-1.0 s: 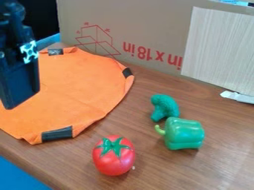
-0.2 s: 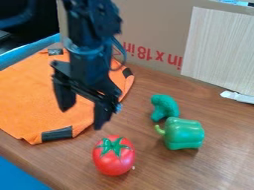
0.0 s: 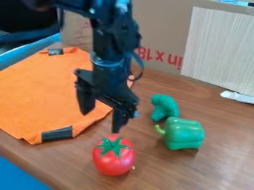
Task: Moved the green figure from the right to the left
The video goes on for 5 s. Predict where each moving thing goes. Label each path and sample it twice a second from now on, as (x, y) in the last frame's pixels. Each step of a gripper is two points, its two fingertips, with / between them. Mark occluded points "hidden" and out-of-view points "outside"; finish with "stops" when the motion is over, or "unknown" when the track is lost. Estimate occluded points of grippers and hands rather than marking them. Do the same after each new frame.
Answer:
green toy broccoli: (165, 108) (165, 108) (165, 108) (165, 108) (166, 108) (166, 103) (156, 97) (135, 85) (108, 71) (84, 63) (70, 63)
black robot gripper: (84, 115)/(115, 133) (113, 110)/(142, 125) (129, 108)/(157, 122) (135, 110)/(163, 123) (137, 114)/(163, 127) (145, 112)/(164, 121) (141, 112)/(152, 117) (123, 103)/(132, 105) (97, 91)/(106, 91) (75, 83)/(84, 83) (62, 82)/(71, 82)

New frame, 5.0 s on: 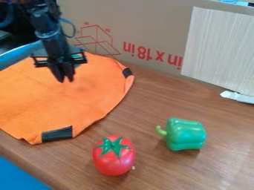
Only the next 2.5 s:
green toy broccoli: (70, 63) (43, 74) (23, 77) (7, 75) (8, 84) (7, 83)
black robot gripper: (62, 82)/(71, 82) (35, 94)/(45, 94) (15, 99)/(25, 98) (0, 96)/(10, 94) (0, 100)/(13, 98) (0, 88)/(13, 86)

